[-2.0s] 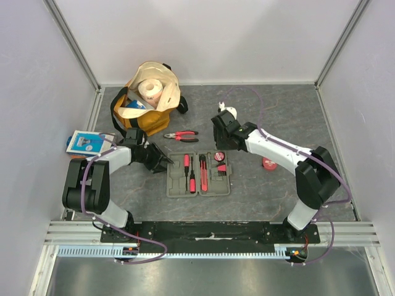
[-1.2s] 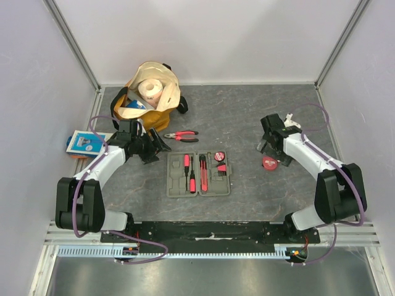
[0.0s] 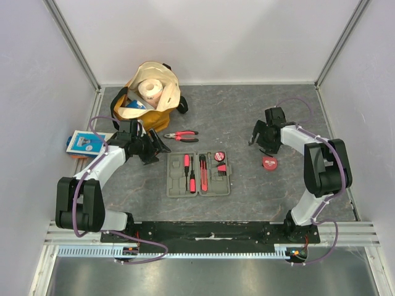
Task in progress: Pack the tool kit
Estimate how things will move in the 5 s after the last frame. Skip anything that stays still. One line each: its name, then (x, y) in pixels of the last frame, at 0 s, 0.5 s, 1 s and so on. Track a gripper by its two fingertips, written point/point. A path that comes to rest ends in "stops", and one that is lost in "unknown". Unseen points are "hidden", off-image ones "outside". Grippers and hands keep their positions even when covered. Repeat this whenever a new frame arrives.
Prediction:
red tape measure: (270, 163) (270, 163) (270, 163) (270, 163) (269, 163) (268, 163) (267, 164) (261, 163) (237, 156) (208, 176) (215, 179)
robot's left gripper: (159, 159)/(169, 151) (159, 159)/(169, 151) (159, 160)/(170, 152) (159, 160)/(170, 152) (160, 160)/(170, 152) (160, 160)/(170, 152) (160, 160)/(170, 152) (160, 160)/(170, 152) (160, 162)/(170, 155) (159, 172)/(169, 164) (164, 172)/(171, 165)
robot's right gripper: (250, 145)/(265, 151) (259, 138)/(277, 145) (261, 155)/(279, 162) (260, 158)/(278, 163) (259, 160)/(277, 162) (262, 159)/(273, 160) (257, 161)/(272, 162) (256, 162)/(268, 162) (226, 150)/(238, 148) (198, 175)/(209, 169) (207, 182)/(218, 177)

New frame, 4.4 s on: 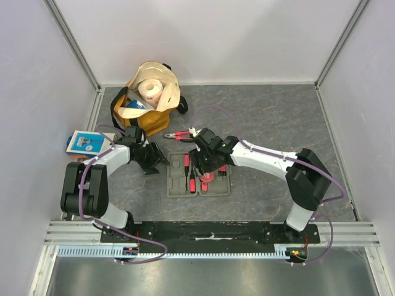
red tape measure: (207, 175) (214, 178) (221, 182) (226, 182) (225, 178) (228, 175) (230, 175) (230, 172) (230, 171) stops
grey tool case: (199, 174) (200, 174) (202, 174) (204, 173) (205, 171) (206, 170) (207, 169) stops
robot's left gripper: (159, 171)/(169, 164) (163, 172)/(171, 165) (171, 171)/(175, 166) (174, 172)/(177, 168) stops
robot's right gripper: (198, 174)/(209, 169) (206, 182)/(217, 177) (213, 181)/(225, 177) (217, 179)/(230, 176) (218, 174)/(230, 170) (221, 172)/(233, 168) (221, 173)/(235, 167) (220, 166)/(236, 160) (223, 170)/(234, 164) (226, 170)/(235, 165) (223, 166)/(233, 160)

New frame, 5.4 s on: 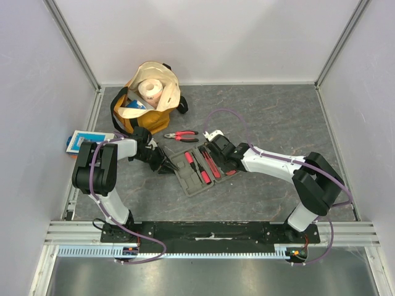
robot's left gripper: (174, 172)/(177, 170) (174, 172)/(177, 170) (174, 172)/(177, 169) (167, 165)/(176, 157) (170, 166)/(175, 162) (180, 161)/(184, 158) (175, 159)/(181, 156) (174, 160)/(180, 157) (172, 157)/(178, 154) (163, 149)/(172, 146) (153, 142)/(163, 138)
robot's right gripper: (224, 167)/(231, 163) (223, 169)/(230, 165) (223, 167)/(230, 163) (222, 140)/(238, 137) (222, 146)/(235, 145) (224, 145)/(236, 144) (229, 159)/(232, 158) (232, 168)/(233, 168) (232, 166)/(232, 166) (207, 127)/(213, 126) (181, 142)/(188, 136)

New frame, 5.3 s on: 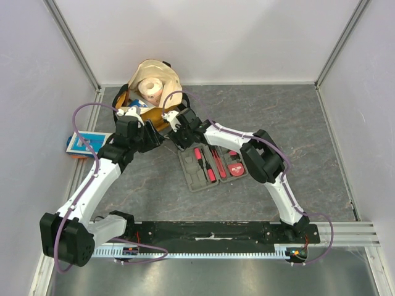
red tape measure: (236, 169) (236, 169) (236, 169) (237, 169) (238, 169) (238, 169) (240, 169) (243, 169) stops
red and black pliers: hidden (181, 136) (181, 136) (186, 141) (188, 144) (188, 144) (188, 142) (186, 140) (189, 138) (196, 150) (200, 170)
robot's right gripper: (178, 147)/(185, 140) (177, 141)/(183, 135) (165, 129)/(173, 125) (171, 142)/(177, 138) (175, 138)/(182, 135) (185, 132)/(190, 132) (185, 138)/(190, 138) (185, 135)/(185, 135) (184, 126)/(184, 126) (196, 150)/(196, 150) (192, 170)/(192, 170)

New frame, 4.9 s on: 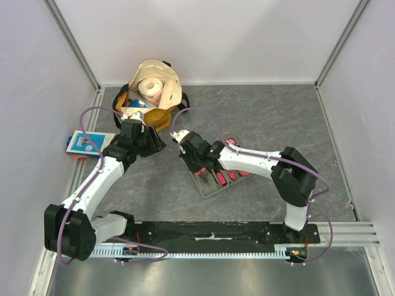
robot's left gripper: (155, 149)/(165, 145) (156, 149)/(166, 145) (157, 149)/(166, 145) (159, 150)/(168, 146) (163, 154)/(172, 150) (170, 161)/(178, 157) (179, 167)/(187, 163) (185, 164)/(191, 159) (187, 165)/(192, 161) (184, 161)/(191, 157) (189, 157)/(190, 156)
robot's right gripper: (191, 166)/(191, 166) (195, 172)/(195, 172) (192, 172)/(195, 170) (188, 165)/(200, 158) (189, 171)/(202, 162) (190, 175)/(198, 169) (188, 170)/(204, 160) (192, 175)/(204, 167) (195, 174)/(203, 170) (197, 170)/(203, 167) (194, 170)/(195, 169)

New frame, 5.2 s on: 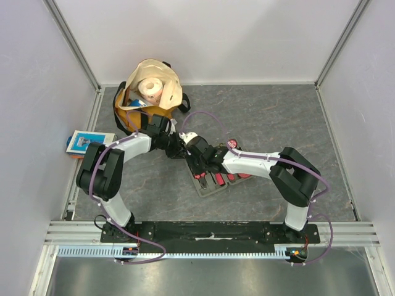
robot's left gripper: (190, 157)/(190, 157) (191, 163)/(191, 163) (187, 152)/(187, 152) (184, 158)/(184, 158) (185, 160)/(185, 160) (185, 160)/(185, 160) (178, 147)/(181, 146) (168, 134)/(172, 133) (161, 126)/(170, 123) (155, 127)/(172, 122) (152, 124)/(169, 121)
robot's right gripper: (193, 169)/(193, 169) (190, 169)/(190, 169) (189, 166)/(189, 166) (189, 168)/(189, 167) (189, 168)/(189, 168) (189, 167)/(189, 167) (198, 149)/(206, 146) (192, 187)/(198, 178) (194, 196)/(198, 189) (192, 197)/(192, 196) (191, 183)/(191, 183)

